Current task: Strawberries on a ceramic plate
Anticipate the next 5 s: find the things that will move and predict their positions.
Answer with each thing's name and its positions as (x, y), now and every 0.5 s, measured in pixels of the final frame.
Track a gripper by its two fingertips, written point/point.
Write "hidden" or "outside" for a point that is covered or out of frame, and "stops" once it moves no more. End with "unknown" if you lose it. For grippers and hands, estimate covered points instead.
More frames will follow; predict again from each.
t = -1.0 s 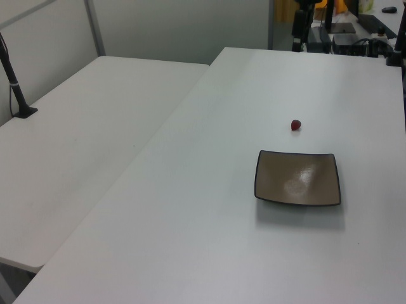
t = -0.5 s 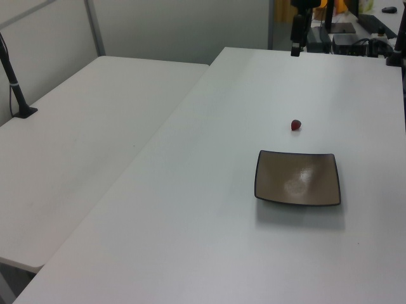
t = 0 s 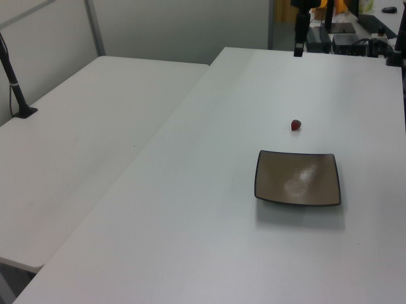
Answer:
gripper: (299, 47)/(298, 57) (296, 46)/(309, 55) (297, 43)/(311, 53) (299, 50)/(312, 59) (290, 72)/(300, 83) (291, 93)/(300, 105) (292, 105)/(301, 116) (294, 115)/(301, 124) (296, 119)/(303, 128) (298, 122)/(301, 126) (297, 119)/(300, 124)

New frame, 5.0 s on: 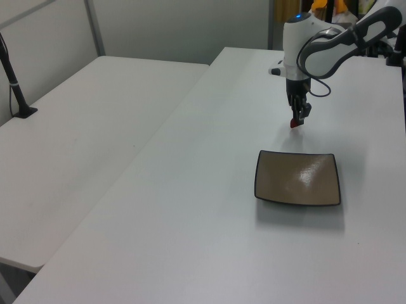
red strawberry: (295, 123) (301, 89) (310, 62) (313, 65) (314, 92) (309, 127) (296, 160) (293, 177) (293, 182) stops
gripper: (297, 120)/(301, 125) (302, 87)/(306, 91) (312, 59)/(317, 62) (316, 62)/(321, 65) (317, 88)/(322, 92) (312, 121)/(317, 126) (300, 154)/(304, 160) (295, 172)/(299, 178) (288, 157)/(293, 175) (290, 97)/(284, 112) (307, 46)/(295, 57)

